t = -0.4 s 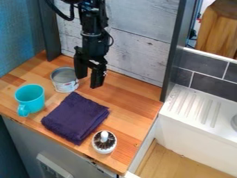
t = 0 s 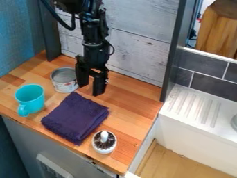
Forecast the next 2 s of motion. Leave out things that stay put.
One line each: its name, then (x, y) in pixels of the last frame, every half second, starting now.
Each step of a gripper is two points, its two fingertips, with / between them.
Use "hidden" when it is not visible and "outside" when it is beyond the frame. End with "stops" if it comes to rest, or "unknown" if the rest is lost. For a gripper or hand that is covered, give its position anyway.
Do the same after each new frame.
small metal can: (65, 80) (64, 80) (51, 76) (35, 74) (32, 74)
black robot gripper: (83, 86)/(97, 95) (81, 89)/(97, 98) (66, 84)/(84, 91) (49, 79)/(67, 85) (50, 83)/(67, 89)

